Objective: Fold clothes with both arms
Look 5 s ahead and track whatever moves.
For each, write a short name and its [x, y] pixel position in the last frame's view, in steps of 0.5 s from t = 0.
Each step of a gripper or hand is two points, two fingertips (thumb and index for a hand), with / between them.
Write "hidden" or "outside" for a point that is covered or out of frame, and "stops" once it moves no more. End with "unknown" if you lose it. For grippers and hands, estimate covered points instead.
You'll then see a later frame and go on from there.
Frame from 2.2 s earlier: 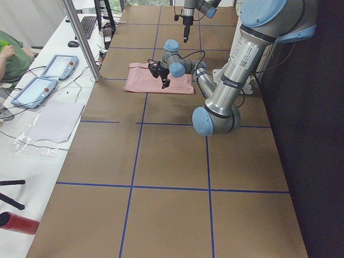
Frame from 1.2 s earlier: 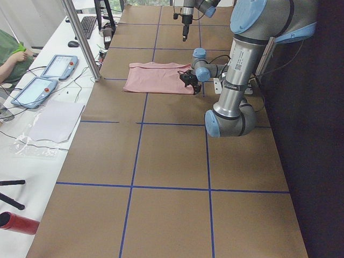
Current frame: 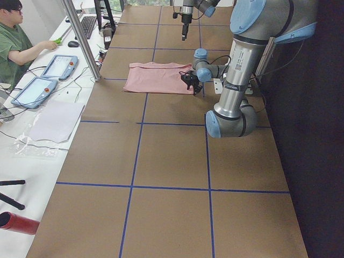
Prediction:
hand on the right: [54, 42]/[58, 45] [63, 42]/[67, 45] [71, 42]/[76, 44] stops
hand on the left: outside outside [33, 48]/[37, 48] [34, 39]/[36, 40] [36, 25]/[35, 28] [34, 18]/[32, 19] [30, 13]/[27, 12] [26, 7]/[22, 5] [29, 5]/[27, 2] [35, 4]/[34, 1] [41, 2]/[42, 0]
robot's left gripper: [194, 95]/[188, 89] [192, 92]/[191, 91] [192, 88]/[192, 88] [192, 86]/[192, 86] stops
robot's right gripper: [183, 41]/[185, 39] [183, 41]/[185, 39] [183, 42]/[185, 40] [182, 54]/[187, 49] [186, 64]/[190, 58] [187, 68]/[191, 62] stops

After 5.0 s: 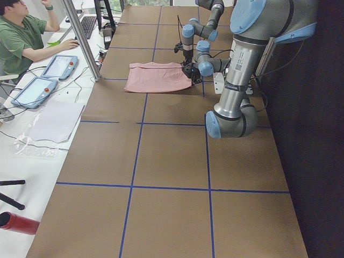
pink shirt: [159, 77] [159, 77] [159, 77] [160, 78] [161, 79] [163, 79] [165, 80] [165, 81] [161, 82] [157, 82] [155, 81]
hand on the left: [42, 2]/[42, 0] [63, 9]/[67, 8] [85, 16]/[91, 16] [85, 17]/[92, 17] [86, 18]/[92, 18] [86, 19]/[93, 20] [82, 22]/[88, 23] [77, 23]/[82, 25] [68, 23]/[74, 23] [59, 22]/[65, 22] [43, 20]/[45, 24]
robot's left gripper: [192, 85]/[192, 85] [192, 85]/[192, 85] [192, 85]/[192, 85] [193, 85]/[192, 85] [193, 85]/[192, 85] [197, 84]/[197, 84] [204, 82]/[204, 82] [189, 78]/[189, 78] [176, 81]/[176, 81] [153, 85]/[153, 85] [135, 95]/[131, 87]
robot's right gripper: [186, 71]/[190, 64] [187, 70]/[189, 66] [187, 70]/[189, 66] [187, 69]/[188, 68] [186, 69]/[187, 69] [189, 65]/[190, 65] [194, 64]/[194, 64] [183, 62]/[183, 62] [168, 66]/[168, 65] [154, 67]/[154, 67] [139, 69]/[142, 68]

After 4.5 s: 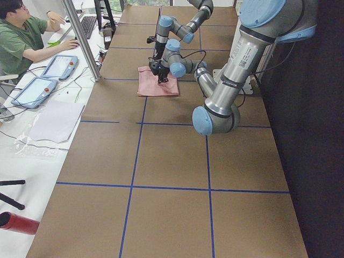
hand on the left: [60, 23]/[66, 22] [44, 20]/[47, 24] [34, 18]/[35, 22] [30, 16]/[29, 17] [25, 15]/[23, 12] [24, 15]/[22, 11] [25, 13]/[23, 10] [26, 10]/[22, 6] [26, 9]/[22, 5] [26, 12]/[22, 9] [25, 16]/[22, 12]
robot's left gripper: [155, 84]/[155, 84] [135, 95]/[132, 87] [133, 96]/[129, 85] [127, 100]/[126, 88] [117, 123]/[121, 109] [117, 153]/[126, 138] [128, 179]/[139, 163] [128, 189]/[140, 173] [135, 192]/[146, 175] [142, 191]/[151, 174] [145, 192]/[153, 174]
robot's right gripper: [155, 67]/[155, 67] [140, 69]/[142, 68] [131, 64]/[138, 61] [126, 50]/[132, 46] [137, 30]/[140, 25] [157, 13]/[156, 9] [170, 7]/[169, 4] [171, 6]/[170, 2] [169, 7]/[170, 3] stops

